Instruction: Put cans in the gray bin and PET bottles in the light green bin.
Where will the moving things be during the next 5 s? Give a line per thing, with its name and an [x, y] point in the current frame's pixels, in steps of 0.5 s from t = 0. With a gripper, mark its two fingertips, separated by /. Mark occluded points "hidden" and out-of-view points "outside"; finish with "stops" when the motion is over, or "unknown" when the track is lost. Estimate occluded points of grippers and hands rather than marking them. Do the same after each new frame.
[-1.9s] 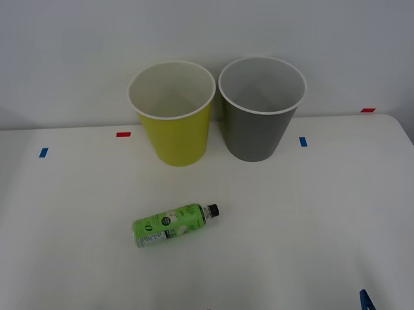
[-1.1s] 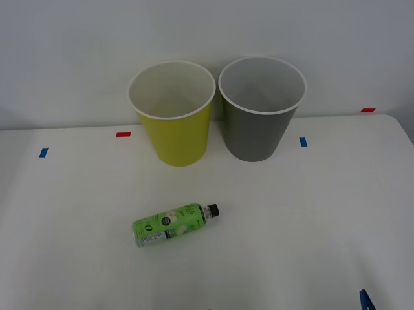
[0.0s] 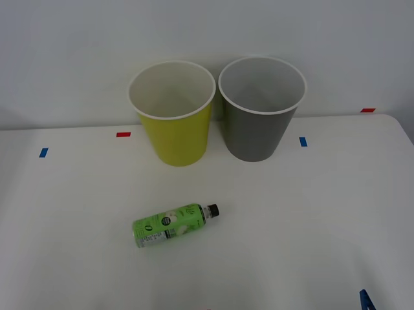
robot's left gripper: outside outside [65, 304]/[8, 296] [88, 282]/[41, 262] [110, 260]/[70, 233] [129, 252]/[93, 220] [133, 250]/[100, 215] [134, 253]/[105, 215] [146, 251]/[125, 207] [154, 249]/[135, 204] [154, 250]/[135, 206]

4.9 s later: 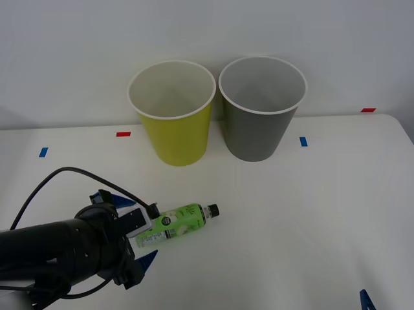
robot's left gripper: [153, 251]/[134, 206] [147, 247]/[130, 201] [151, 243]/[140, 196] [162, 242]/[152, 195] [178, 236]/[170, 191] [182, 237]/[174, 194] [184, 240]/[175, 198] [186, 241]/[176, 201] [190, 242]/[179, 203] [189, 244]/[176, 206] [188, 245]/[176, 207]

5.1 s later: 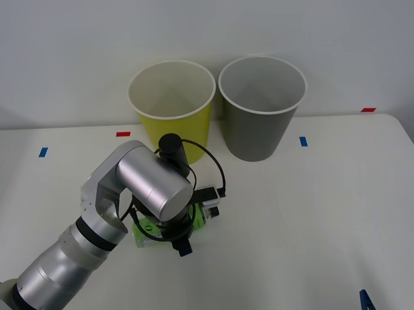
green-labeled PET bottle: [173, 224] [173, 224] [173, 226] [173, 228] [170, 221] [155, 209] [150, 196] [142, 147] [116, 93] [106, 44] [128, 27]
robot's left gripper: [188, 245]/[176, 207] [189, 246]/[177, 210] [185, 233]/[182, 222] [185, 232]/[182, 225] [189, 218]/[185, 212] [173, 204]/[168, 198] [170, 188]/[164, 183] [160, 140]/[153, 135] [131, 81]/[122, 77] [119, 23]/[110, 20] [140, 7]/[131, 6]

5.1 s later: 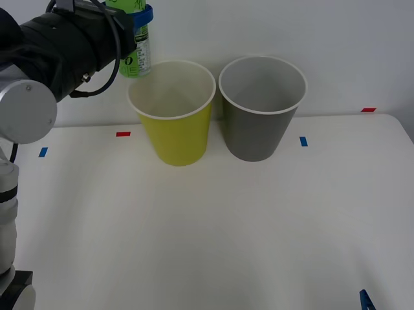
green-labeled PET bottle: [131, 25] [154, 26] [168, 30] [173, 31] [177, 37] [179, 73] [181, 109] [181, 119] stops
robot's left gripper: [143, 7]/[135, 6] [169, 12]/[161, 10] [182, 16]/[174, 13] [188, 19]/[180, 17] [199, 22]/[170, 15] [203, 24]/[159, 12] [201, 21]/[156, 8] [151, 47]/[102, 35] [100, 91]/[46, 82] [68, 127]/[11, 123] [66, 171]/[11, 171]

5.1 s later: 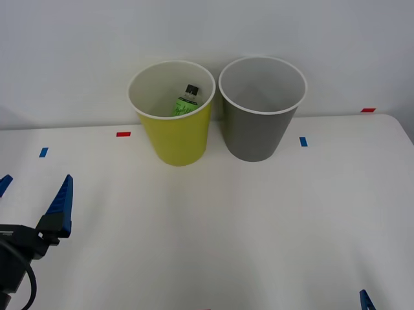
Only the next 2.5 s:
robot's left gripper: [67, 179]/[11, 179] [57, 212]/outside [55, 271]/outside [50, 297]/outside [49, 302]/outside [49, 302]/outside

